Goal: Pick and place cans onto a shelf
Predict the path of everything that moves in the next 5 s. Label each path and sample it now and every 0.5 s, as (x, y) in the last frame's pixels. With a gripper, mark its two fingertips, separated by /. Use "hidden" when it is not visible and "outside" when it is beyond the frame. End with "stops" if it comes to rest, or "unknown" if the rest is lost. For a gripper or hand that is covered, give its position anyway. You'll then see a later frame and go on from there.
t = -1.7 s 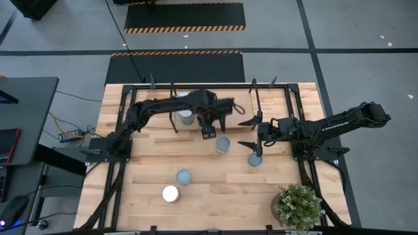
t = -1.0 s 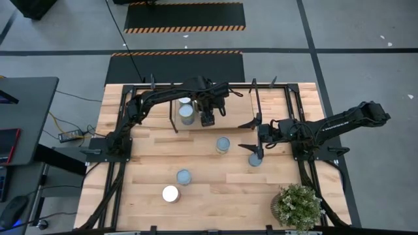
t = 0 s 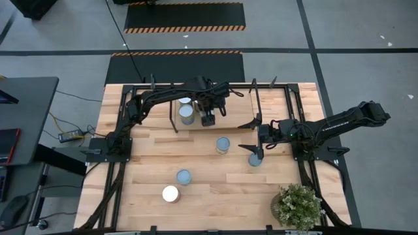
robot's left gripper: (208, 106)/(210, 119) (206, 105)/(208, 120) (212, 101)/(214, 117) (217, 97)/(220, 114) (211, 100)/(215, 116) (202, 103)/(205, 119) (209, 104)/(212, 121) (205, 97)/(208, 113) (201, 110)/(204, 126) (195, 152)/(202, 168) (183, 174)/(190, 193)

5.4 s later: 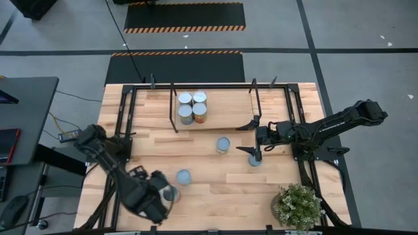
orange can with shiny lid: (171, 194) hidden hidden hidden (191, 188) (202, 168) (220, 134) (221, 113) hidden hidden hidden
robot's left gripper: (148, 180)/(156, 196) (152, 183)/(157, 198) (170, 185)/(172, 202) (179, 190)/(180, 206) (189, 188)/(193, 202) (196, 183)/(200, 196) (214, 132)/(221, 145) (217, 106)/(225, 116) (218, 108)/(225, 118) (217, 107)/(224, 118) (214, 107)/(222, 119)
robot's right gripper: (236, 147)/(236, 130) (236, 147)/(235, 130) (236, 147)/(235, 130) (236, 147)/(235, 130) (235, 146)/(236, 129) (235, 145)/(236, 128) (238, 138)/(242, 121) stops

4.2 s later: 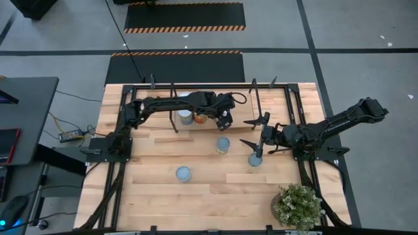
robot's left gripper: (218, 108)/(225, 119) (216, 107)/(224, 118) (213, 107)/(221, 119) (213, 107)/(221, 119) (213, 108)/(219, 120) (212, 106)/(219, 121) (213, 101)/(221, 116) (219, 94)/(226, 110) (217, 96)/(224, 111) (206, 112)/(211, 130) (192, 135)/(197, 154)

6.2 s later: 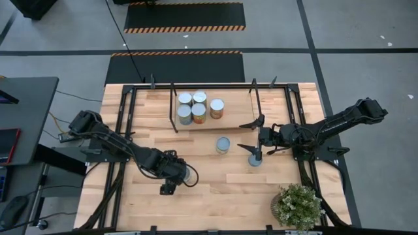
robot's left gripper: (177, 167)/(176, 185) (179, 169)/(183, 186) (181, 167)/(185, 184) (183, 165)/(186, 182) (190, 160)/(192, 172) (208, 132)/(212, 143) (218, 117)/(222, 128) (217, 112)/(222, 122) stops

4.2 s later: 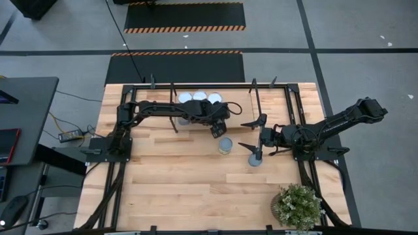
robot's left gripper: (213, 113)/(219, 123) (213, 114)/(220, 124) (216, 113)/(222, 124) (215, 113)/(222, 124) (215, 114)/(221, 125) (215, 111)/(223, 124) (218, 109)/(225, 123) (218, 99)/(222, 115) (212, 109)/(217, 126) (200, 128)/(204, 145) (189, 129)/(194, 147)
robot's right gripper: (238, 143)/(241, 125) (238, 143)/(241, 125) (238, 143)/(241, 126) (238, 143)/(241, 126) (238, 143)/(241, 126) (238, 143)/(241, 126) (238, 143)/(241, 126) (238, 144)/(240, 126) (237, 147)/(239, 130) (227, 153)/(228, 136) (221, 149)/(224, 132)

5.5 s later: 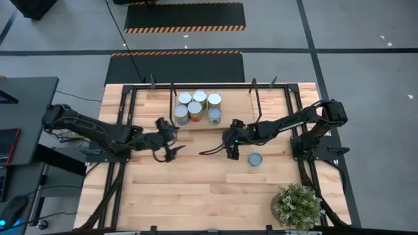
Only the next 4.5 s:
robot's left gripper: (181, 128)/(186, 145) (178, 134)/(182, 150) (172, 135)/(175, 151) (165, 130)/(167, 146) (163, 128)/(166, 143) stops
robot's right gripper: (224, 147)/(227, 135) (225, 134)/(227, 121) (224, 124)/(227, 112) (222, 123)/(226, 108) (228, 125)/(230, 109) (230, 121)/(233, 105) (232, 143)/(234, 127) (247, 165)/(248, 149) (255, 166)/(256, 150) (257, 164)/(257, 152)

